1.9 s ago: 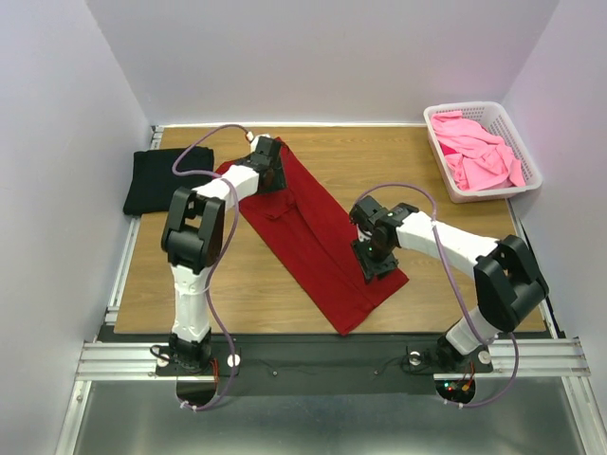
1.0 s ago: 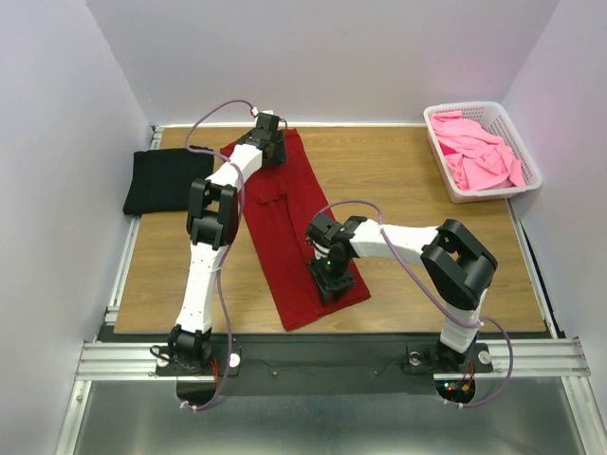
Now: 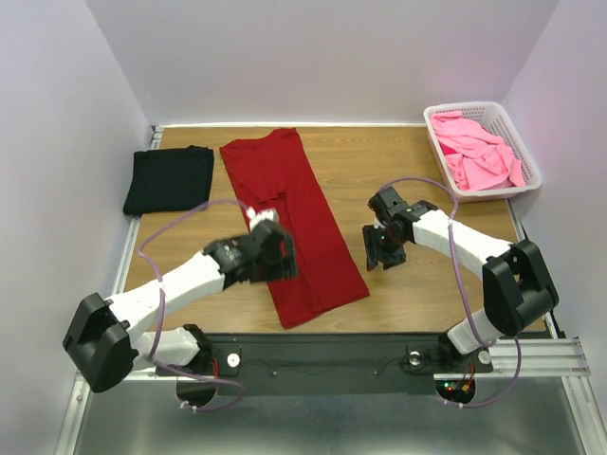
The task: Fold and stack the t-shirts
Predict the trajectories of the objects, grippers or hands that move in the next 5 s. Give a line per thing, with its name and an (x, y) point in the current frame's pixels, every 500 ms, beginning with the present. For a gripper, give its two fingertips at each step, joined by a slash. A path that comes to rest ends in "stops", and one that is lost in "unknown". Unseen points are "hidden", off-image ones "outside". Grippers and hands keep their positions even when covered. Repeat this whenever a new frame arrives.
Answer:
red t-shirt: (290, 227) (290, 227) (290, 227) (290, 227) (290, 227) (290, 227) (290, 227) (290, 228) (291, 231) (292, 230) (287, 211)
robot's left gripper: (270, 277)/(297, 273) (271, 323)/(295, 314) (278, 321)/(295, 313) (281, 325)/(290, 322) (280, 326)/(289, 322) (278, 326)/(292, 319) (278, 323)/(292, 317) (285, 320)/(285, 320) (278, 328)/(278, 328) (286, 320)/(286, 320) (278, 283)/(278, 283)
robot's right gripper: (367, 268)/(382, 267) (366, 272)/(380, 272) (366, 274)/(380, 274) (364, 279)/(377, 279) (361, 286)/(372, 286) (358, 287)/(369, 287) (359, 291)/(366, 291) (366, 291)/(366, 291) (374, 293)/(374, 293) (374, 289)/(374, 289) (361, 243)/(361, 243)

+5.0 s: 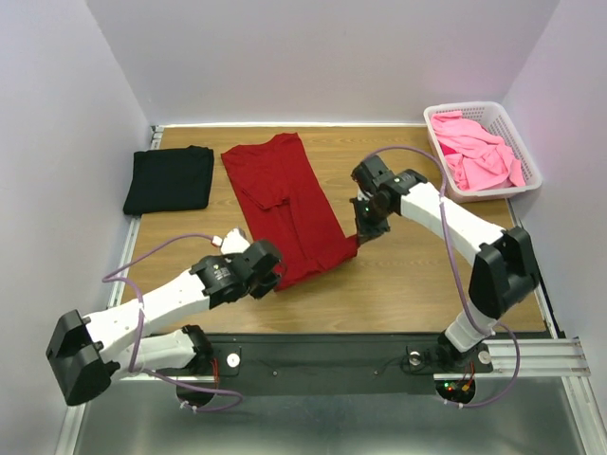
red t-shirt: (286, 209) (283, 202) (282, 200) stops
robot's left gripper: (277, 279)/(277, 279) (253, 237)/(253, 237) (247, 229)/(247, 229) (243, 224)/(243, 224) (243, 215)/(243, 215) (243, 218)/(243, 218) (244, 219)/(244, 219) (242, 216)/(247, 213) (227, 208)/(249, 195) (207, 218)/(236, 204) (209, 222)/(238, 209)
robot's right gripper: (360, 240)/(360, 240) (339, 209)/(339, 209) (328, 193)/(328, 193) (325, 189)/(325, 189) (326, 186)/(326, 186) (325, 187)/(325, 187) (326, 189)/(326, 189) (327, 191)/(331, 191) (317, 199)/(328, 198) (294, 217)/(300, 216) (289, 204)/(294, 202)

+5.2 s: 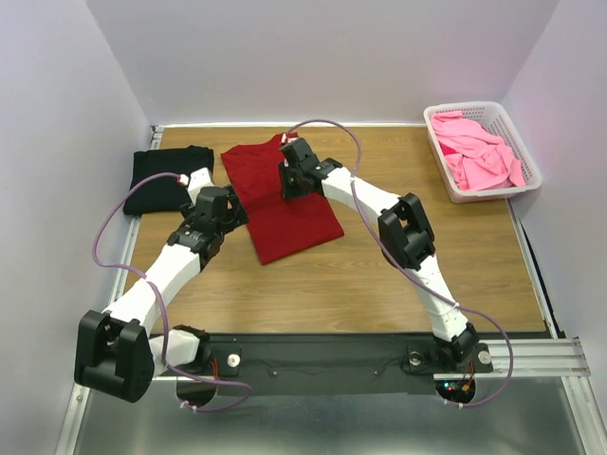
red t-shirt: (281, 197) (281, 197) (280, 198) (280, 200) (280, 200) (288, 207) (314, 222) (324, 230) stops
robot's left gripper: (210, 223)/(239, 211) (224, 226)/(248, 216) (256, 253)/(267, 248) (257, 259)/(261, 256) (256, 262)/(260, 259) (265, 264)/(270, 262) (275, 283)/(278, 281) (262, 282)/(281, 273) (273, 300)/(291, 294) (284, 300)/(297, 295) (281, 299)/(297, 293)
robot's right gripper: (283, 192)/(290, 191) (307, 185)/(315, 184) (335, 221)/(336, 221) (351, 229)/(352, 229) (332, 216)/(334, 216) (339, 243)/(340, 244) (363, 274)/(365, 275) (374, 271)/(391, 279) (386, 273)/(407, 280) (383, 279)/(404, 285) (377, 281)/(396, 286)

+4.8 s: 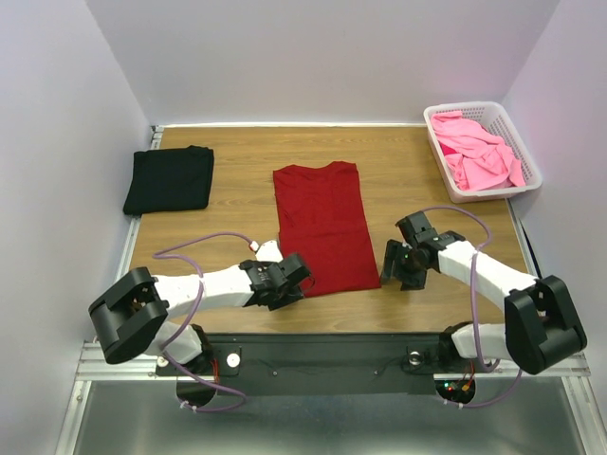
red t-shirt: (324, 230) (324, 230) (324, 230) (324, 235) (326, 237) (323, 217) (321, 210) (318, 209) (318, 206) stops
robot's left gripper: (282, 300)/(298, 294) (280, 297)/(294, 291) (289, 292)/(293, 291) (291, 292)/(292, 292) (287, 298)/(288, 297) (274, 225)/(275, 224) (269, 199)/(271, 198) (268, 189)/(269, 188) (267, 179)/(268, 179) (270, 176)/(272, 175) (272, 174)/(273, 174)
robot's right gripper: (379, 281)/(399, 287) (373, 281)/(388, 285) (369, 281)/(382, 284) (376, 284)/(376, 284) (387, 286)/(387, 286) (375, 215)/(376, 215) (373, 190)/(373, 190) (367, 183)/(367, 183) (363, 177)/(363, 177) (366, 177)/(366, 177) (366, 180)/(366, 180)

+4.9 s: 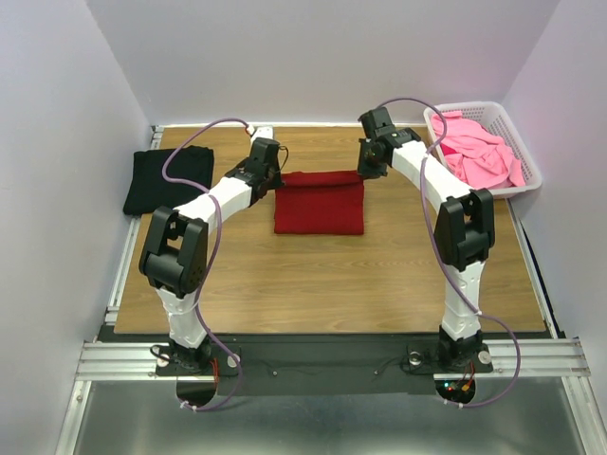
red t-shirt: (319, 203) (320, 200) (322, 201) (333, 200) (334, 198) (335, 197) (338, 198) (342, 208) stops
robot's left gripper: (271, 177)/(273, 177) (275, 169)/(276, 169) (279, 177)/(281, 177) (272, 170)/(291, 170) (267, 158)/(292, 158) (291, 191)/(312, 194) (295, 207)/(314, 208) (297, 223)/(317, 221) (307, 183)/(312, 182) (290, 194)/(296, 192) (281, 206)/(305, 199)
robot's right gripper: (366, 176)/(366, 176) (368, 182)/(368, 182) (372, 183)/(372, 183) (380, 183)/(386, 185) (377, 172)/(391, 176) (364, 181)/(372, 184) (378, 189)/(385, 192) (375, 169)/(382, 172) (364, 166)/(367, 168) (364, 180)/(366, 181) (369, 183)/(388, 191)

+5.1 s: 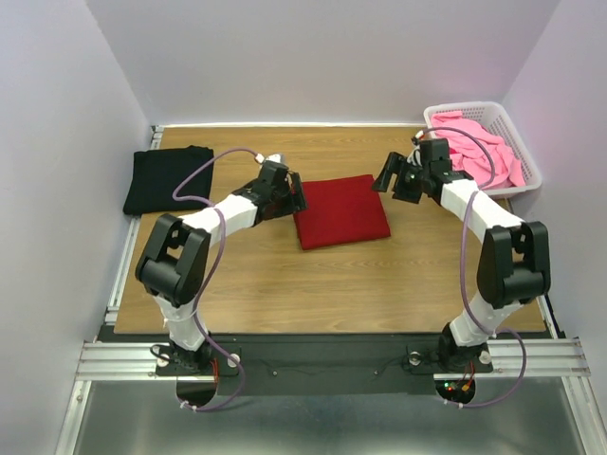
red t-shirt: (340, 211) (340, 211) (340, 211) (340, 211) (340, 211) (340, 211) (340, 209) (340, 210) (336, 212) (324, 211) (270, 189)
robot's left gripper: (282, 211)/(306, 205) (289, 217)/(309, 213) (300, 220)/(304, 219) (269, 221)/(293, 214) (241, 224)/(265, 214) (242, 228)/(265, 219) (256, 228)/(281, 216) (278, 225)/(299, 208) (294, 227)/(311, 212) (297, 218)/(298, 217) (243, 174)/(245, 174)
robot's right gripper: (371, 187)/(392, 195) (377, 202)/(400, 210) (359, 209)/(382, 212) (305, 236)/(325, 223) (295, 248)/(308, 235) (306, 235)/(308, 234) (307, 233)/(307, 233) (309, 229)/(309, 229) (304, 228)/(304, 228) (296, 231)/(302, 228) (299, 237)/(325, 222)

